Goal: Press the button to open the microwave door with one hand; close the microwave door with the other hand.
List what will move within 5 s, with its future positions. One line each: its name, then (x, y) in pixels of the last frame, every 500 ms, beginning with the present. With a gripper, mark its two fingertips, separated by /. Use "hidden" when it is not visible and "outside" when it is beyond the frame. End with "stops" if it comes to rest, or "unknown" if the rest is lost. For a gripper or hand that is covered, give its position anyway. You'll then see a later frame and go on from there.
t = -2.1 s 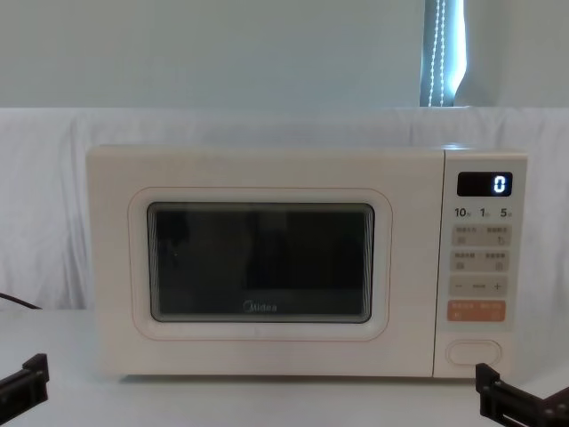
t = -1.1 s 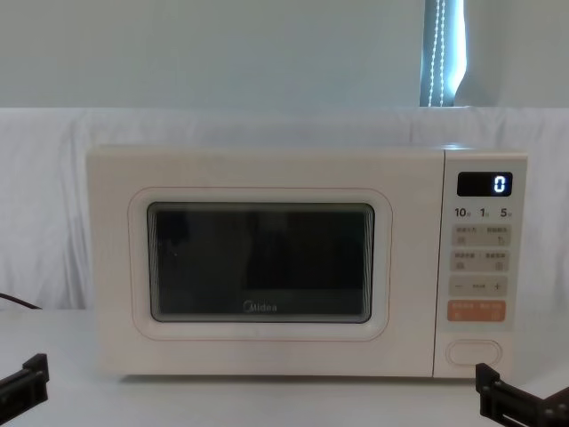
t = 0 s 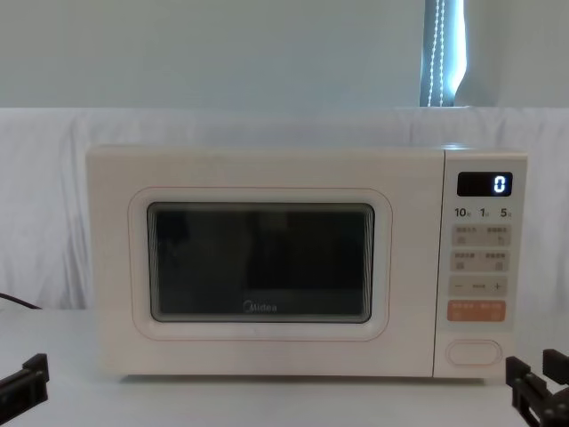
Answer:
right gripper: (511, 364)/(549, 356) (529, 363)/(536, 361) (527, 359)/(534, 357) (516, 354)/(523, 352) (499, 347)/(505, 345) (486, 346)/(493, 344) (483, 350)/(490, 348) (483, 351)/(489, 349) (482, 349)/(488, 347) (479, 348)/(486, 346) (476, 347)/(482, 345)

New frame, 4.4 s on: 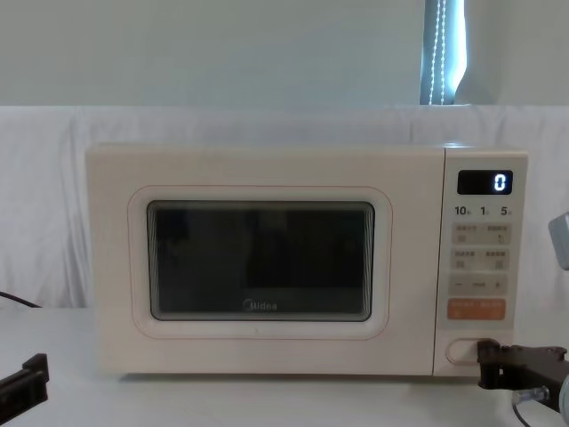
cream microwave door: (265, 262) (264, 262) (263, 262) (256, 290) (185, 299) (146, 298) (131, 297) stops
right gripper: (480, 348)/(486, 346) (477, 347)/(483, 345) (473, 346)/(479, 344) (471, 346)/(477, 344) (481, 346)/(487, 344) (494, 336)/(500, 334) (493, 336)/(500, 334) (490, 345)/(497, 344) stops

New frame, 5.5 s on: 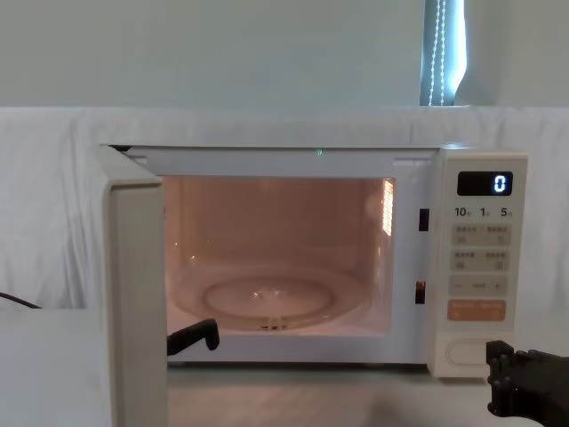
cream microwave door: (131, 297) (131, 297) (131, 297) (131, 297) (136, 297) (163, 298) (217, 298) (248, 293) (261, 287) (269, 280) (270, 273)
left gripper: outside outside (0, 323)/(0, 324) (44, 264)/(37, 265) (69, 222)/(62, 222) (112, 212)/(105, 211) (169, 200)/(162, 199) (229, 203)/(221, 203) (266, 194)/(259, 194) (284, 180)/(277, 180) (290, 177)/(282, 177)

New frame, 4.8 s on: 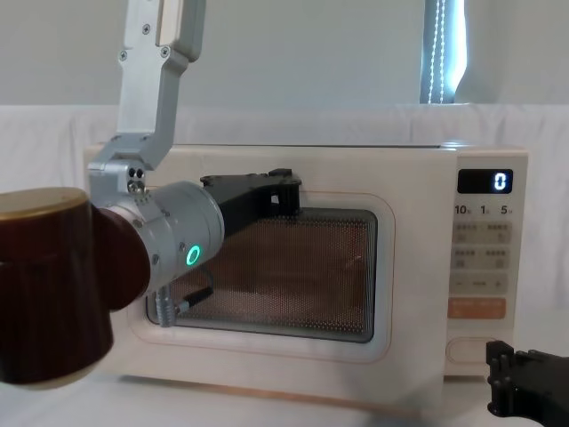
cream microwave door: (270, 275) (270, 270) (269, 267) (267, 265) (266, 264) stops
left gripper: (290, 176)/(283, 176) (289, 177)/(282, 177) (291, 177)/(284, 177) (294, 176)/(287, 176) (297, 176)/(290, 176) (291, 181)/(284, 181) (280, 192)/(273, 192) (236, 234)/(229, 234) (163, 284)/(156, 284) (126, 326)/(118, 326) (121, 334)/(113, 334)

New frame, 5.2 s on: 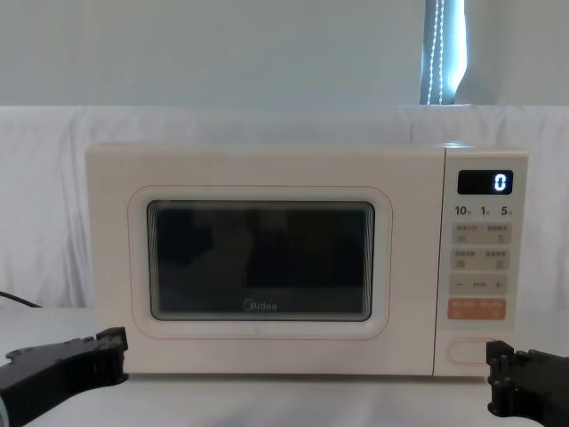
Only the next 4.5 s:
left gripper: (121, 334)/(113, 334) (121, 334)/(113, 334) (121, 334)/(113, 334) (121, 334)/(113, 334) (122, 333)/(112, 334) (132, 332)/(107, 334) (151, 330)/(92, 335) (163, 329)/(80, 336) stops
right gripper: (490, 349)/(497, 347) (489, 349)/(497, 347) (485, 349)/(500, 346) (467, 349)/(513, 341) (454, 352)/(526, 339) stops

